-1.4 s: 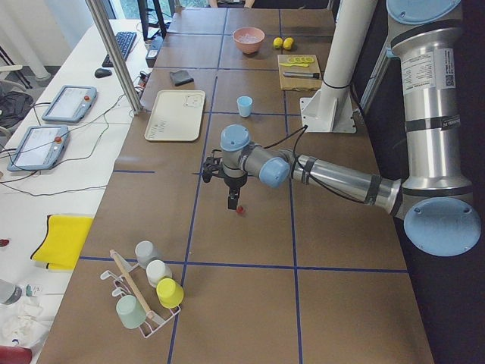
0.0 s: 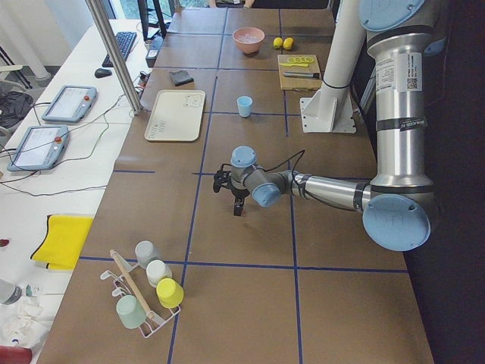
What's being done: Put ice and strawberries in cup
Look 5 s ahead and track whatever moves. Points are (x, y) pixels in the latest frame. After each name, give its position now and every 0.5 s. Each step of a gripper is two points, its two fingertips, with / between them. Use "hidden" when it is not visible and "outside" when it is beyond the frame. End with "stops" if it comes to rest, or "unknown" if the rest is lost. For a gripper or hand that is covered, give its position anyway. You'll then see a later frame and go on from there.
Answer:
robot's left gripper: (238, 214)/(242, 196) (238, 216)/(242, 198) (238, 217)/(242, 201) (239, 210)/(241, 204) (239, 195)/(241, 189) (245, 172)/(247, 166) (243, 143)/(245, 138) (247, 115)/(248, 110) (240, 99)/(241, 95) stops

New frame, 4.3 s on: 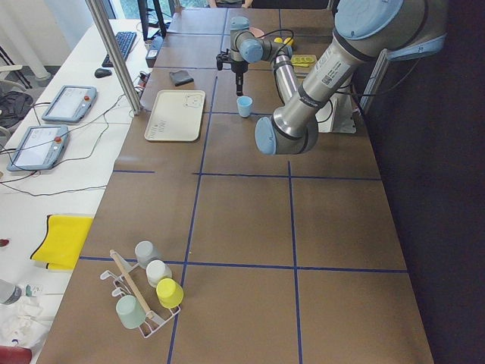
robot's left gripper: (240, 96)/(240, 92) (242, 96)/(242, 92) (243, 98)/(243, 94) (244, 100)/(244, 89) (233, 115)/(237, 103) (207, 142)/(215, 129) (196, 186)/(207, 168) (197, 240)/(209, 216) (210, 266)/(220, 238) (215, 271)/(225, 243) (216, 274)/(226, 246)

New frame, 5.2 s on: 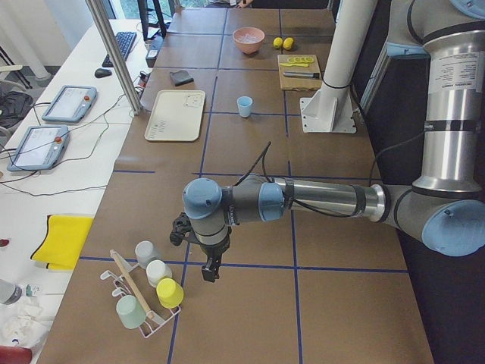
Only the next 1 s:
robot's left gripper: (216, 276)/(226, 248) (220, 279)/(229, 251) (231, 287)/(239, 258)

